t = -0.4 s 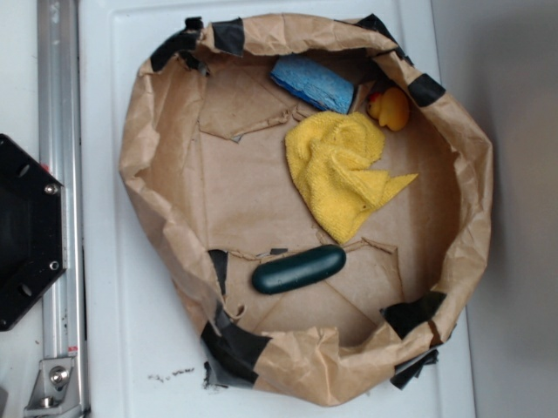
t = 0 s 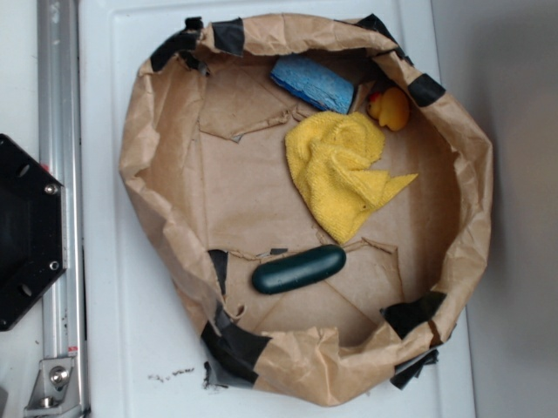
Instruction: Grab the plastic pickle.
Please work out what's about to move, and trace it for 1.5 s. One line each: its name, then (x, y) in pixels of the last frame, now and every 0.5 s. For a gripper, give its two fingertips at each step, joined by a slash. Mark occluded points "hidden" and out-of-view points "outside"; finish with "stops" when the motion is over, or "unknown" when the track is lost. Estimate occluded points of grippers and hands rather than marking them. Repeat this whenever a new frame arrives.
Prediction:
black robot gripper: outside (234, 139)/(239, 205) (277, 144)/(288, 209) (283, 231)/(296, 279)

